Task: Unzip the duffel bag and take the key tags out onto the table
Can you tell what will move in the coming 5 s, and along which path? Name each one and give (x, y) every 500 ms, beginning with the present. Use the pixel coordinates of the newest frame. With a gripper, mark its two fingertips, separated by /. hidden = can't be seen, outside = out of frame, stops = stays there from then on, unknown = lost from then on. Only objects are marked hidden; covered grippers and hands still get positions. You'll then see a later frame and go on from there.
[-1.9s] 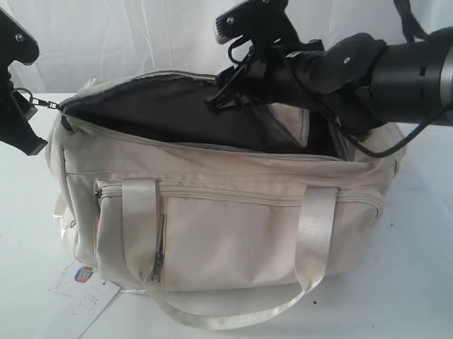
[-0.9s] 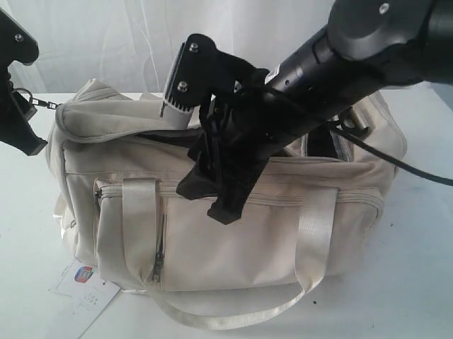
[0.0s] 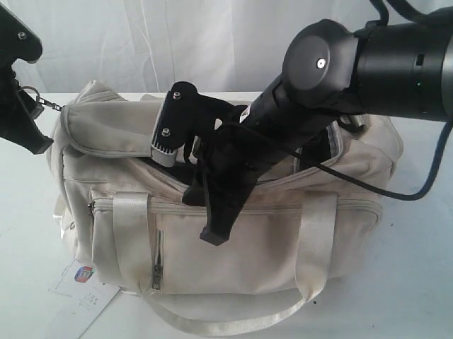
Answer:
cream duffel bag: (224, 194) (227, 202) (227, 204) stops
robot's left gripper: (12, 92)/(40, 111) (34, 102)/(59, 120) (57, 80)/(79, 99) (62, 83)/(83, 102) outside/(37, 108) (74, 105)/(103, 149) (137, 144)/(146, 199) (141, 157)/(137, 214) (124, 174)/(124, 182) (119, 168)/(118, 179) (149, 165)/(149, 201)
robot's right gripper: (192, 205)/(192, 202) (229, 219)/(230, 217) (243, 241)/(243, 238) (243, 240)/(244, 238) (258, 260)/(259, 257) (251, 253)/(251, 251) (204, 265)/(225, 220) (201, 246)/(222, 198) (207, 234)/(228, 185) stops

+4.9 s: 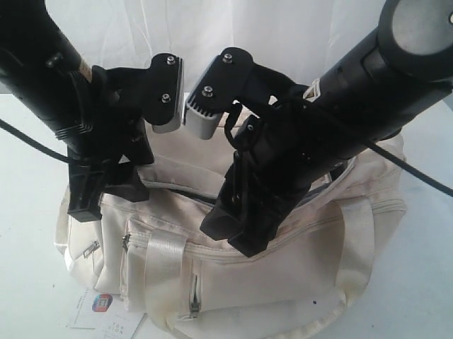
cream duffel bag: (227, 208) (227, 208) (226, 196) (226, 190) (226, 190) (225, 196) (225, 199) stops
robot's left gripper: (147, 160)/(146, 201) (137, 167)/(138, 174) (121, 67)/(124, 74) (79, 77)/(85, 81) (42, 57)/(90, 96) outside/(83, 34) outside/(61, 28) (71, 41)/(103, 76) (160, 150)/(161, 152) (201, 95)/(202, 97) (211, 73)/(213, 76)
robot's right gripper: (206, 233)/(229, 185) (206, 233)/(229, 185) (207, 233)/(230, 185) (207, 232)/(229, 184) (206, 232)/(229, 185) (206, 232)/(229, 185) (205, 232)/(229, 185) (255, 197)/(281, 162) (273, 164)/(299, 135) stops

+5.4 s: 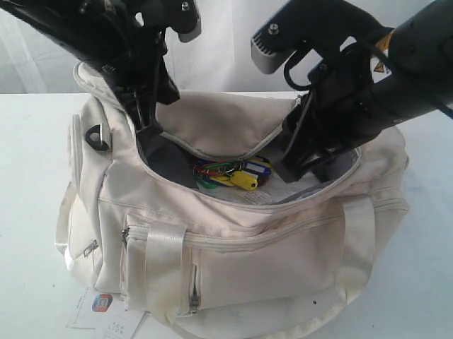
cream duffel bag: (226, 201) (226, 201) (226, 201) (228, 200) (229, 199) (229, 195) (229, 192) (229, 193) (229, 194) (229, 198) (229, 198)
robot's left gripper: (179, 90)/(180, 93) (170, 156)/(171, 159) (180, 158)/(181, 161) (181, 160)/(182, 162) (187, 146)/(188, 149) (213, 86)/(214, 88) (213, 50)/(215, 53) (216, 33)/(217, 35) (193, 89)/(194, 92) (157, 74)/(159, 76) (142, 13)/(143, 16)
robot's right gripper: (282, 151)/(309, 122) (274, 128)/(300, 128) (261, 134)/(292, 142) (218, 86)/(240, 102) (222, 53)/(246, 67) (232, 43)/(258, 54) (248, 63)/(264, 67) (215, 134)/(224, 134) (220, 96)/(231, 96) (229, 41)/(240, 42) (257, 55)/(266, 53)

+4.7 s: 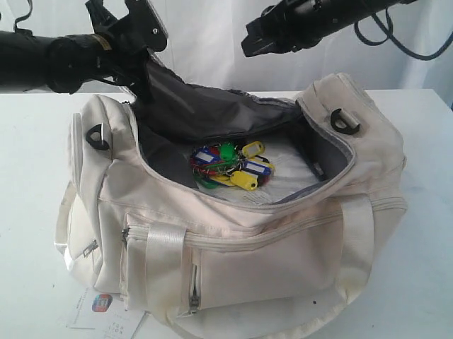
bunch of colourful key tags: (231, 166) (231, 166) (231, 166) (231, 166) (232, 167) (230, 163) (223, 143) (191, 98) (122, 129) (49, 178) (43, 206)
robot's left gripper: (159, 49)/(160, 51) (137, 43)/(138, 45) (193, 115)/(194, 117) (228, 134)/(229, 136) (233, 147)/(248, 190) (233, 154)/(245, 179) (236, 142)/(240, 151) (203, 84)/(208, 95) (115, 70)/(122, 81) (50, 165)/(60, 175) outside/(13, 180)
robot's right gripper: (242, 53)/(254, 50) (263, 52)/(265, 52) (322, 64)/(323, 64) (373, 96)/(373, 96) stops

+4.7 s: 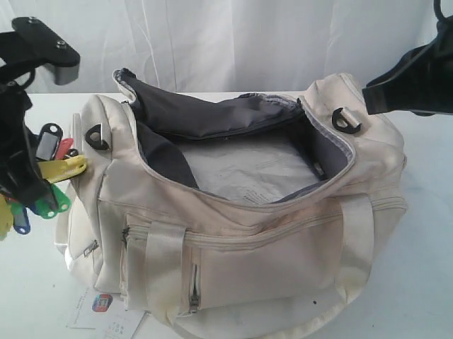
cream duffel bag: (229, 201) (231, 201) (234, 200) (240, 194) (246, 189) (251, 184) stops
bunch of colourful key tags: (34, 184) (49, 221) (62, 249) (70, 241) (78, 233) (83, 232) (76, 258) (75, 280) (79, 291) stops
robot's left gripper: (26, 173)/(37, 183) outside/(6, 229) (85, 235)/(96, 242) (132, 194)/(143, 200) (153, 163)/(162, 169) (100, 203)/(110, 210) (83, 250)/(92, 259) (82, 248)/(95, 262) (53, 231)/(87, 266) (22, 196)/(25, 198) outside
robot's right gripper: (372, 95)/(372, 95) (372, 94)/(372, 94) (370, 94)/(370, 94) (370, 92)/(370, 92) (370, 89)/(370, 89) (370, 89)/(370, 89) (370, 90)/(370, 89) (369, 90)/(370, 90) (367, 89)/(367, 89) (365, 88)/(365, 88) (382, 93)/(382, 93)

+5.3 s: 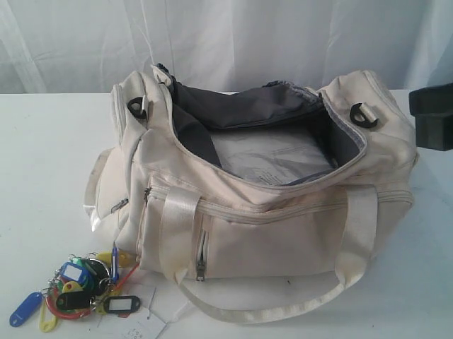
robot's right gripper: (413, 105)/(413, 105) (414, 106)/(414, 106) (413, 107)/(414, 107) (413, 107)/(414, 107) (413, 107)/(414, 107) (413, 107)/(414, 107) (413, 107)/(414, 107) (413, 107)/(414, 107) outside outside outside

